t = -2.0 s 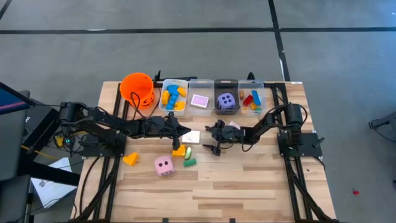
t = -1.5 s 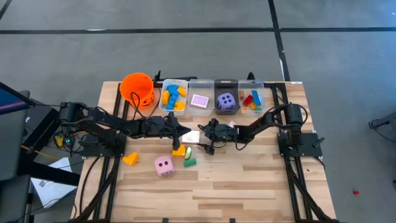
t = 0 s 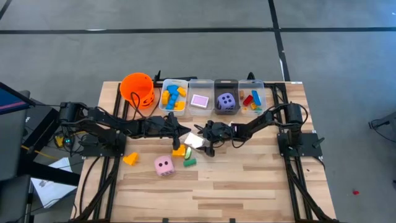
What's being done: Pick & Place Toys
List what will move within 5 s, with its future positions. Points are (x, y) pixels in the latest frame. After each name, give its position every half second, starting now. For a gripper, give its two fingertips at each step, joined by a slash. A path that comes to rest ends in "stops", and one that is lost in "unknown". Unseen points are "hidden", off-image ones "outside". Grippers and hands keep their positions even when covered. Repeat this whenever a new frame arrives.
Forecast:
robot's left gripper: (191, 130)/(191, 130) (191, 130)/(191, 130) (191, 130)/(191, 130) (191, 130)/(191, 130) (191, 130)/(191, 130) (190, 131)/(190, 131) (190, 131)/(190, 131) (190, 131)/(190, 131) (187, 136)/(187, 136) (189, 140)/(189, 140) (185, 140)/(185, 140)
robot's right gripper: (196, 148)/(197, 134) (195, 152)/(196, 137) (195, 147)/(199, 133) (196, 153)/(198, 139) (199, 148)/(202, 134) (198, 138)/(204, 125) (197, 141)/(202, 127) (193, 144)/(198, 129) (194, 141)/(198, 127) (198, 143)/(201, 128) (199, 152)/(199, 137)

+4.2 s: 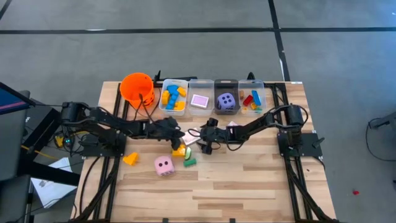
robot's left gripper: (185, 134)/(185, 134) (191, 141)/(191, 141) (182, 136)/(182, 136) (183, 136)/(183, 136) (186, 135)/(186, 135) stops
robot's right gripper: (196, 142)/(200, 128) (198, 145)/(201, 130) (199, 155)/(199, 140) (198, 149)/(200, 134) (196, 145)/(199, 130) (195, 148)/(198, 133) (193, 147)/(195, 134) (189, 143)/(194, 129) stops

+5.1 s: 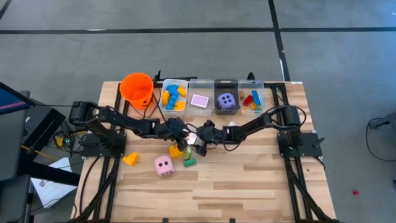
white and pink card box: (194, 140) (192, 140) (207, 131) (207, 123) (204, 116) (201, 109) stops
large pink die: (164, 165) (164, 165) (164, 165) (164, 165) (164, 165) (164, 165) (164, 165) (164, 165) (166, 165) (178, 164) (191, 165)
yellow toy block: (176, 151) (176, 151) (176, 151) (176, 151) (176, 151) (176, 151) (176, 151) (176, 151) (177, 150) (183, 146) (184, 146)
light green block: (187, 154) (186, 155) (186, 155) (186, 155) (186, 155) (186, 155) (186, 155) (186, 155) (187, 154) (194, 153) (197, 151)
dark green brick: (190, 162) (186, 164) (186, 164) (186, 164) (186, 164) (186, 164) (186, 164) (186, 164) (188, 164) (197, 163) (209, 160)
robot's left gripper: (188, 135)/(188, 135) (188, 135)/(188, 135) (189, 127)/(189, 127) (179, 109)/(179, 109) (179, 112)/(179, 112) (179, 121)/(179, 123) (182, 140)/(183, 143) (175, 160)/(175, 160) (146, 165)/(146, 165) (166, 163)/(166, 163) (178, 161)/(178, 161)
robot's right gripper: (191, 145)/(196, 131) (185, 148)/(189, 136) (199, 141)/(202, 130) (207, 118)/(214, 108) (202, 106)/(209, 95) (201, 121)/(205, 108) (204, 153)/(203, 139) (205, 166)/(203, 152) (202, 164)/(200, 150) (202, 164)/(201, 150) (205, 166)/(203, 152)

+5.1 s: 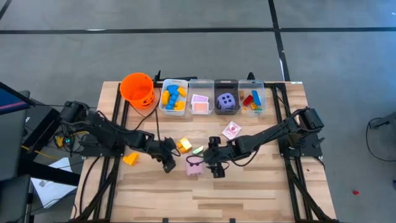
robot's left gripper: (175, 162)/(175, 162) (176, 161)/(176, 161) (179, 156)/(179, 156) (182, 151)/(182, 151) (182, 151)/(182, 151) (184, 150)/(184, 150) (184, 153)/(184, 153) (177, 166)/(177, 166) (181, 164)/(181, 164) (185, 163)/(185, 163) (185, 162)/(185, 162)
robot's right gripper: (206, 166)/(205, 152) (210, 167)/(210, 153) (211, 162)/(211, 149) (206, 168)/(205, 155) (210, 173)/(208, 157) (207, 173)/(205, 156) (201, 176)/(199, 159) (200, 175)/(198, 158) stops

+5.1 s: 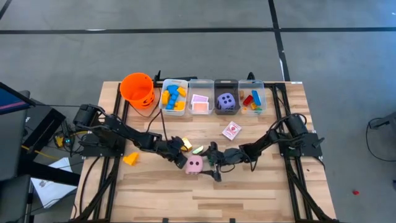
large pink die: (194, 165) (194, 161) (194, 136) (218, 91) (207, 123) (213, 136) (218, 149) (219, 154) (214, 129) (220, 97) (226, 82)
robot's left gripper: (186, 161)/(186, 161) (181, 160)/(181, 160) (172, 136)/(172, 136) (168, 119)/(168, 119) (170, 122)/(170, 122) stops
robot's right gripper: (198, 170)/(198, 155) (198, 168)/(198, 155) (197, 144)/(200, 130) (217, 100)/(227, 91) (212, 129)/(212, 115) (219, 139)/(216, 128) (224, 148)/(219, 138) (226, 157)/(220, 148) (218, 131)/(215, 121) (222, 97)/(226, 89) (227, 86)/(233, 78)

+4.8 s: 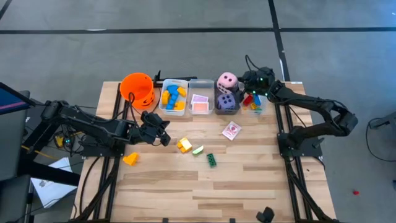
large pink die: (227, 83) (225, 81) (225, 83) (225, 86) (225, 89) (225, 90) (229, 88) (228, 90) (226, 94) (223, 98) (220, 102)
dark plastic bin: (226, 97) (226, 97) (226, 97) (226, 99) (225, 100) (224, 102) (224, 102) (224, 101) (222, 104) (221, 108) (219, 113)
large purple die: (226, 102) (225, 100) (225, 102) (224, 104) (223, 107) (223, 109) (223, 109) (222, 108) (220, 111) (218, 115) (216, 120)
robot's right gripper: (227, 88)/(234, 79) (224, 85)/(231, 78) (223, 90)/(230, 83) (222, 92)/(230, 86) (222, 96)/(231, 90) (223, 94)/(233, 88) (226, 93)/(237, 86) (224, 98)/(234, 92) (218, 107)/(228, 101) (219, 104)/(228, 96) (218, 111)/(225, 100)

